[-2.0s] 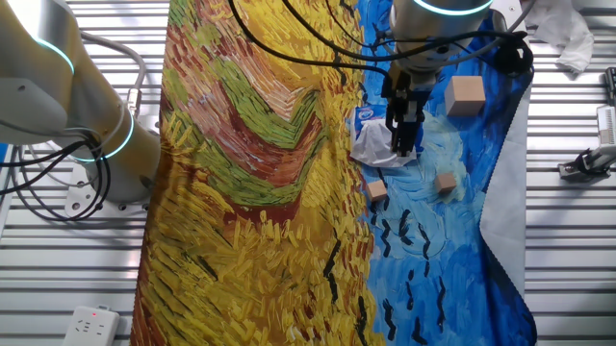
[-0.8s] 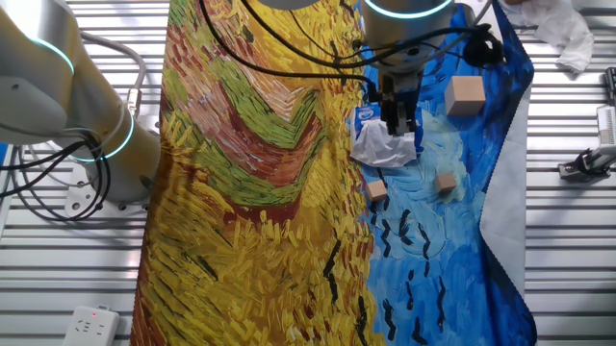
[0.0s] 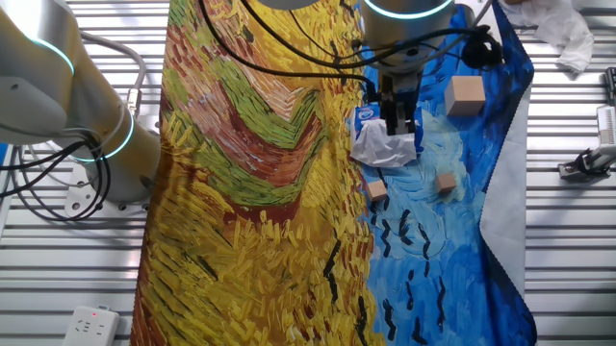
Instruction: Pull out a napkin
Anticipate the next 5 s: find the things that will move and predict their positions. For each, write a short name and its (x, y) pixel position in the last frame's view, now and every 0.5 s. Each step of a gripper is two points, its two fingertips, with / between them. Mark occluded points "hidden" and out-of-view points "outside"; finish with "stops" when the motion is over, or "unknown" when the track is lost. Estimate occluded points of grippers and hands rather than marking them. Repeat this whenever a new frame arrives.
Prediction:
gripper: (393, 128)/(393, 128) (393, 128)/(393, 128) (394, 127)/(394, 127) (407, 123)/(407, 123) (412, 123)/(412, 123) (413, 129)/(413, 129) (410, 130)/(410, 130) (407, 134)/(407, 134) (407, 135)/(407, 135) (406, 133)/(406, 136) (405, 126)/(408, 142)

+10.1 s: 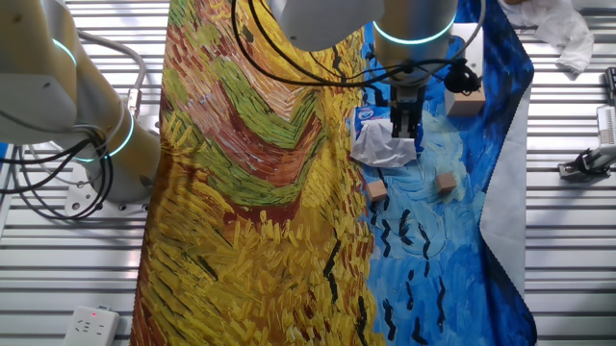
gripper: (405, 133)/(405, 133) (408, 133)/(408, 133) (407, 133)/(407, 133) (407, 133)/(407, 133) (407, 134)/(407, 134) (408, 129)/(408, 138) (412, 125)/(412, 134) (411, 119)/(410, 135) (411, 125)/(410, 133) stops

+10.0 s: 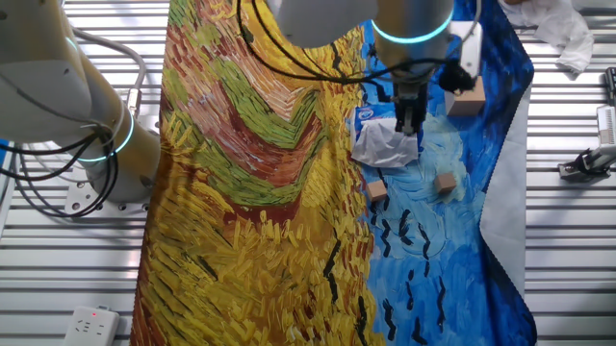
white paper napkin: (386, 142) (386, 142) (385, 143) (383, 144) (387, 143) (398, 140) (407, 131) (409, 125) (409, 119) (410, 115) (411, 113)
gripper: (412, 125)/(412, 128) (414, 118)/(412, 137) (413, 118)/(411, 138) (410, 127)/(410, 130) (417, 124)/(417, 124) (420, 116)/(420, 116) (419, 106)/(419, 106) (420, 99)/(420, 99) (421, 93)/(421, 93) (421, 88)/(421, 88) (421, 88)/(421, 88)

